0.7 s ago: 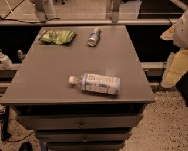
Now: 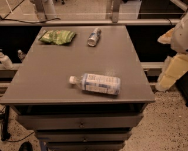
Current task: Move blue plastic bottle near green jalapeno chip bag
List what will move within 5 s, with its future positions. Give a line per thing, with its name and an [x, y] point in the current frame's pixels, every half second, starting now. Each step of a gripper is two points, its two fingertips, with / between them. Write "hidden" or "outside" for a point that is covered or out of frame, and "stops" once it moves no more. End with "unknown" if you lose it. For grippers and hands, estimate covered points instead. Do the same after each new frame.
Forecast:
clear plastic bottle with blue label: [96, 84] [96, 84] [96, 84] [96, 84] [95, 83] [93, 81] [91, 76] [89, 71] [87, 63] [82, 54] [74, 51]
robot gripper with yellow fingers: [158, 88]/[158, 40] [135, 97]/[138, 51] [112, 105]/[117, 61] [103, 105]/[108, 67] [99, 98]/[103, 71] [97, 91]/[99, 72] [96, 86]/[98, 67] [94, 81]/[97, 63] [92, 72]/[95, 55] [87, 63]/[90, 47] [79, 58]/[81, 43]

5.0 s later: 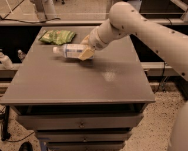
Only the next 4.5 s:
clear plastic bottle with blue label: [74, 51] [69, 47] [67, 45] [66, 45] stops
robot gripper with yellow fingers: [79, 58]/[81, 43] [74, 53]/[76, 39] [72, 52]/[73, 38] [71, 52]/[72, 37] [71, 55]/[73, 34] [71, 57]/[74, 31] [73, 54]/[76, 25] [76, 48]/[81, 18] [87, 42]/[93, 8] [97, 37]/[104, 1]

